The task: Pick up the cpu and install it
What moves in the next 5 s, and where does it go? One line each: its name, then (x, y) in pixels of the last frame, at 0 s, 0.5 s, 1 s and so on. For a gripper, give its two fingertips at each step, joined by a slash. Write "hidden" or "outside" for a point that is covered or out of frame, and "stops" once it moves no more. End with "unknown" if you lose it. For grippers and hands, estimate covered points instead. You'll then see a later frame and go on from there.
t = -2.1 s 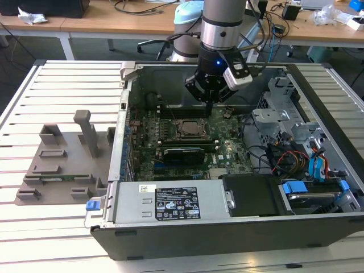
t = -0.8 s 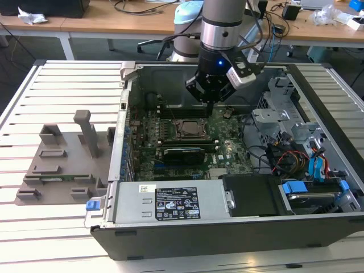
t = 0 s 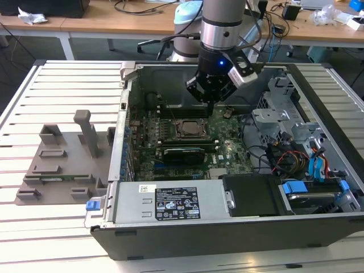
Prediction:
gripper: (209, 113)/(208, 113) (209, 113)/(208, 113) (208, 112)/(208, 112) (207, 112)/(207, 112) (206, 112)/(206, 112) (207, 111)/(207, 111) (207, 107)/(207, 107) (207, 107)/(207, 107) (206, 107)/(206, 107) (203, 107)/(203, 107) (201, 107)/(201, 107)

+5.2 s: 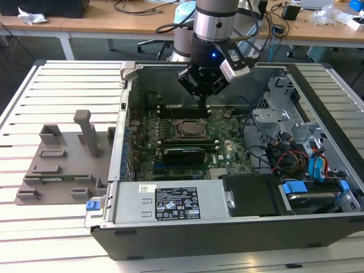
gripper: (201, 107)/(201, 107) (200, 107)/(200, 107) (200, 107)/(199, 107) (199, 107)/(198, 107) (197, 107)/(197, 107) (195, 107)/(195, 107) (193, 107)/(193, 107) (192, 107)/(192, 107) (191, 107)/(190, 107) (189, 107)/(189, 107) (186, 107)/(186, 107)

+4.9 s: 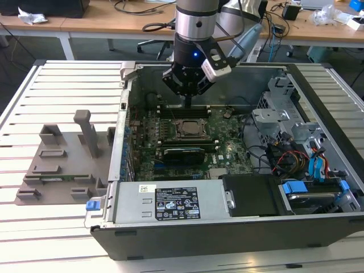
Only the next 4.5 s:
gripper: (187, 107)/(187, 107) (183, 107)/(183, 107) (179, 107)/(179, 107) (176, 107)/(176, 107) (174, 107)/(173, 107) (171, 107)/(170, 107) (169, 107)/(168, 107) (167, 108)/(167, 108) (166, 109)/(166, 109) (164, 108)/(164, 108)

